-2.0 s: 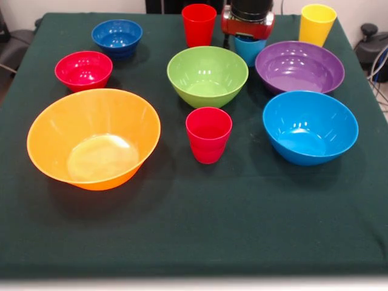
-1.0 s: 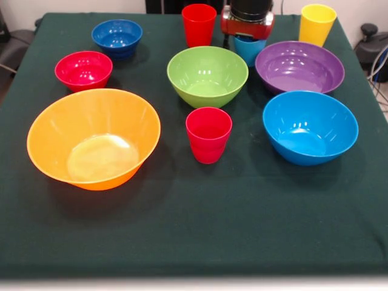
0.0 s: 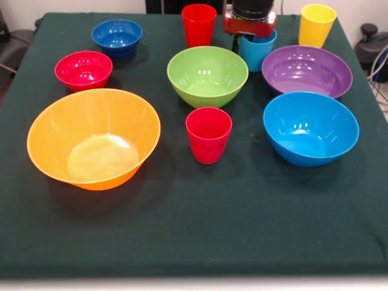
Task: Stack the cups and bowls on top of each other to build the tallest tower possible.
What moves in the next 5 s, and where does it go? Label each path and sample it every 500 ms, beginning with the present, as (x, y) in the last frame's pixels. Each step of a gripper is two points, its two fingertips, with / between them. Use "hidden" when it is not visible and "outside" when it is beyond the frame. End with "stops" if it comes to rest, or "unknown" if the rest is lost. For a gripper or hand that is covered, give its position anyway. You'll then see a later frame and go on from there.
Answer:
light blue cup: (257, 49) (267, 48) (285, 39) (297, 26) (298, 23) (268, 32) (250, 33) (244, 32) (241, 31) (240, 37) (232, 39)
green bowl: (207, 77) (207, 77) (207, 77) (207, 77) (207, 77) (207, 77) (207, 77) (207, 77) (218, 74) (226, 64) (227, 66)
shallow purple bowl: (307, 74) (316, 77) (329, 81) stops
robot gripper: (235, 54)/(244, 53) (245, 55)/(254, 55) (262, 49)/(271, 48) (272, 36)/(281, 35) (272, 33)/(282, 32) (244, 42)/(253, 41) (227, 44)/(236, 42) (222, 42)/(230, 41) (220, 42)/(229, 41) (218, 49)/(227, 48) (211, 50)/(220, 49)

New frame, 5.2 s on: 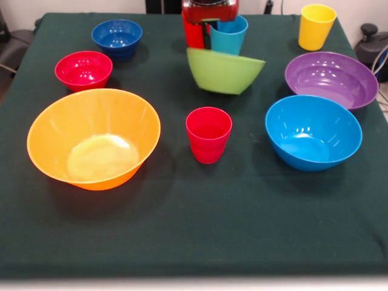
light blue cup: (228, 38) (222, 27) (225, 25) (236, 28) (239, 33) (238, 41) (233, 48) (225, 48) (220, 48) (221, 53) (226, 59)
green bowl: (225, 71) (221, 82) stops
robot gripper: (207, 49)/(216, 48) (201, 39)/(209, 38) (203, 37)/(211, 36) (214, 40)/(223, 39) (217, 46)/(226, 45) (217, 54)/(226, 52) (212, 60)/(221, 59) (204, 60)/(212, 58) (198, 60)/(207, 59) (199, 65)/(207, 63) (203, 72)/(212, 70)

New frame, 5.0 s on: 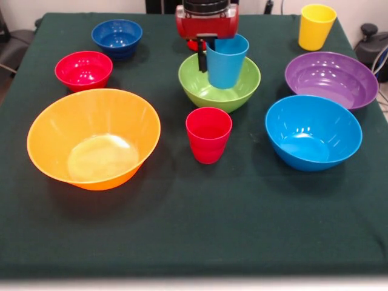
light blue cup: (226, 59) (238, 70) (235, 75) (234, 75) (232, 76) (229, 77) (225, 76) (221, 75) stops
robot gripper: (203, 72)/(212, 70) (216, 81)/(224, 79) (215, 85)/(223, 84) (213, 86)/(221, 85) (210, 88)/(219, 87) (207, 90)/(216, 89) (199, 91)/(215, 89) (188, 92)/(216, 89) (188, 92)/(216, 89) (188, 92)/(216, 89) (186, 86)/(215, 82)

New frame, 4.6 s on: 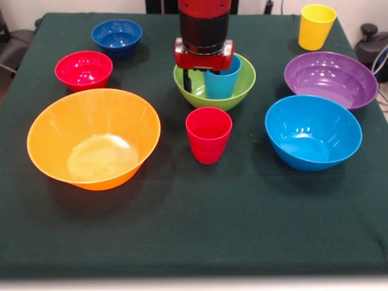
robot gripper: (188, 92)/(216, 89) (186, 84)/(214, 81) (182, 73)/(210, 70) (181, 43)/(209, 41) (181, 19)/(209, 18) outside outside outside outside outside outside

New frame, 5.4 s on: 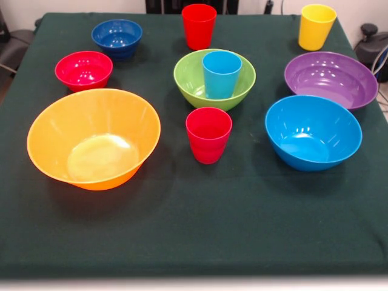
red cup: (199, 26) (199, 26) (194, 24) (196, 24) (191, 30) (178, 36) (164, 33) (160, 32) (161, 32) (163, 33) (166, 34)
robot gripper: outside (156, 13)/(182, 15) (150, 19)/(174, 21) (154, 27)/(179, 29) (156, 30)/(181, 32) (151, 28)/(177, 30) (144, 21)/(170, 24) (141, 19)/(167, 22) (138, 19)/(164, 22) (129, 15)/(154, 18) (129, 13)/(154, 16)

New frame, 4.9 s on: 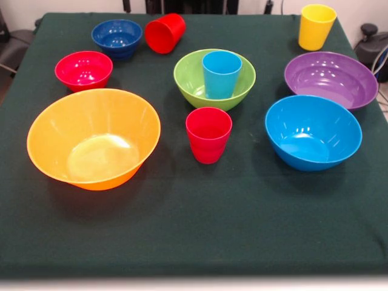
red cup: (165, 33) (169, 35) (177, 38) (179, 38) (177, 37) (174, 37) stops
small dark blue bowl: (117, 39) (117, 39) (117, 39) (112, 38) (109, 38) (107, 38) (105, 38) (104, 39) (105, 39) (107, 37) (109, 38)
robot gripper: (127, 12)/(152, 15) (136, 19)/(160, 21) (139, 29)/(162, 32) (125, 27)/(149, 31) (120, 25)/(144, 29) (114, 22)/(139, 27) (109, 19)/(134, 24) (107, 16)/(132, 20) (113, 15)/(138, 17) (115, 14)/(141, 16) (118, 12)/(144, 15)

